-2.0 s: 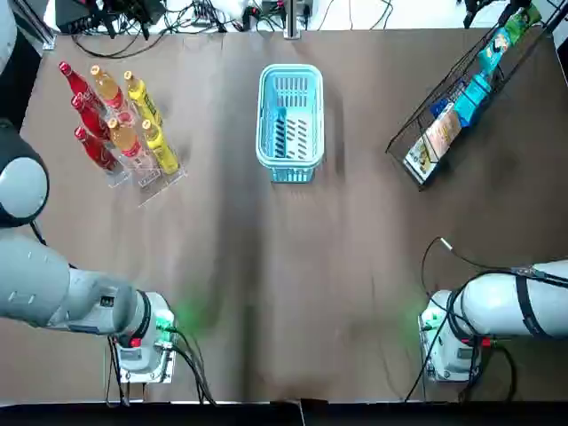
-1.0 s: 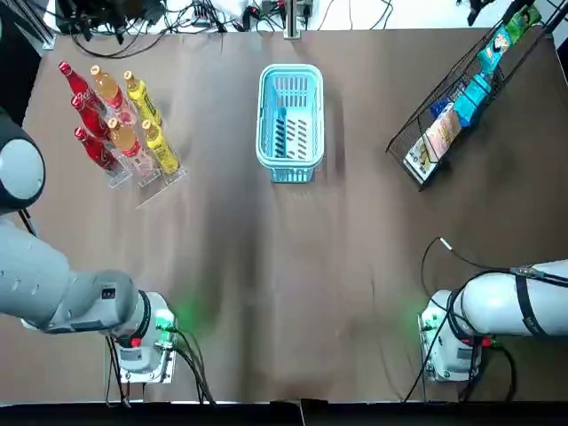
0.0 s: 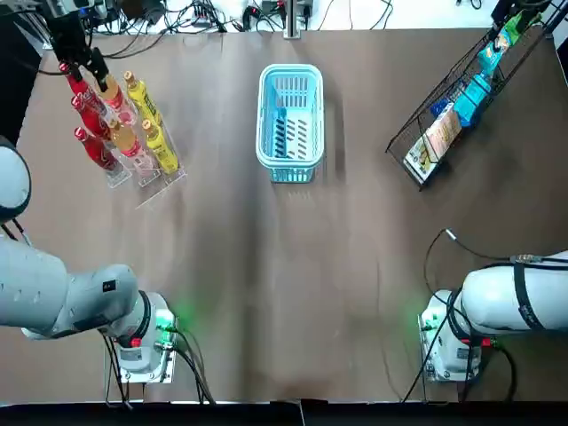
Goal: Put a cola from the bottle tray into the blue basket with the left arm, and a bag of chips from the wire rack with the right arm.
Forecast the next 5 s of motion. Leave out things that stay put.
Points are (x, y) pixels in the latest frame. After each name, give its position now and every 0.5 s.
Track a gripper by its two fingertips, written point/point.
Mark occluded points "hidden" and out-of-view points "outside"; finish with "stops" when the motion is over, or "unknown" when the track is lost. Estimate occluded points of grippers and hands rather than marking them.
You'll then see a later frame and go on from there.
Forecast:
red cola bottle: (93, 122) (93, 122) (93, 122) (93, 122) (93, 122) (93, 122) (93, 123) (94, 124) (79, 97) (100, 75) (162, 87)
teal bag of chips: (494, 51) (494, 51) (494, 51) (494, 51) (493, 51) (494, 50) (496, 49) (507, 43) (463, 43) (398, 48) (332, 67)
left gripper: (77, 82)/(105, 90) (76, 97)/(97, 105) (77, 106)/(92, 111) (78, 108)/(90, 112) (79, 107)/(90, 110) (79, 108)/(90, 110) (79, 108)/(90, 112) (79, 110)/(90, 113) (55, 78)/(66, 81) (76, 51)/(86, 50) (145, 63)/(155, 61)
right gripper: (491, 38)/(520, 33) (486, 51)/(508, 42) (486, 54)/(507, 47) (484, 59)/(497, 54) (485, 61)/(491, 58) (486, 60)/(492, 57) (489, 58)/(494, 55) (500, 51)/(505, 49) (453, 47)/(460, 45) (393, 50)/(399, 48) (329, 69)/(335, 67)

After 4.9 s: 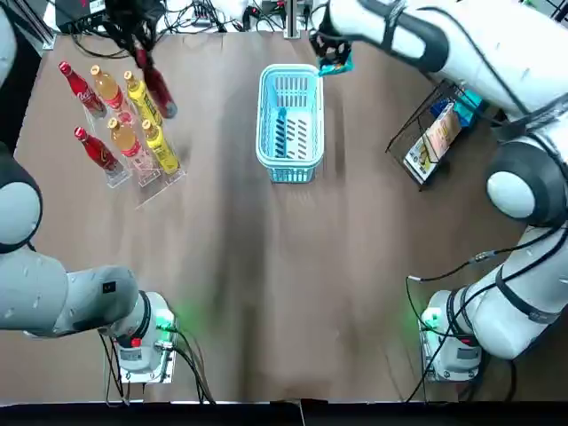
red cola bottle: (157, 86) (196, 94) (229, 98) (261, 101) (272, 130) (272, 143) (272, 152) (277, 154) (292, 159) (296, 161) (296, 161)
teal bag of chips: (335, 66) (313, 78) (299, 105) (287, 132) (284, 138) (284, 141) stops
left gripper: (139, 62)/(149, 59) (182, 70)/(193, 68) (215, 76)/(227, 73) (248, 81)/(260, 79) (262, 108)/(273, 106) (264, 122)/(275, 120) (266, 136)/(277, 134) (263, 133)/(277, 129) (256, 121)/(279, 111) (247, 109)/(272, 94) (190, 65)/(221, 60)
right gripper: (332, 67)/(338, 66) (310, 79)/(317, 78) (336, 55)/(350, 55) (366, 28)/(388, 30) (429, 12)/(456, 13) (457, 12)/(487, 10) (450, 26)/(481, 23) (459, 37)/(491, 34) (460, 38)/(491, 36) stops

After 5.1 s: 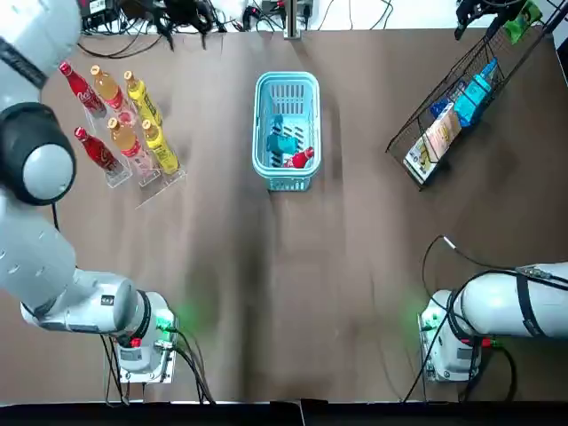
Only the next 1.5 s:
left gripper: (172, 51)/(204, 49) (148, 41)/(179, 39) (131, 39)/(163, 39) (114, 38)/(147, 39)

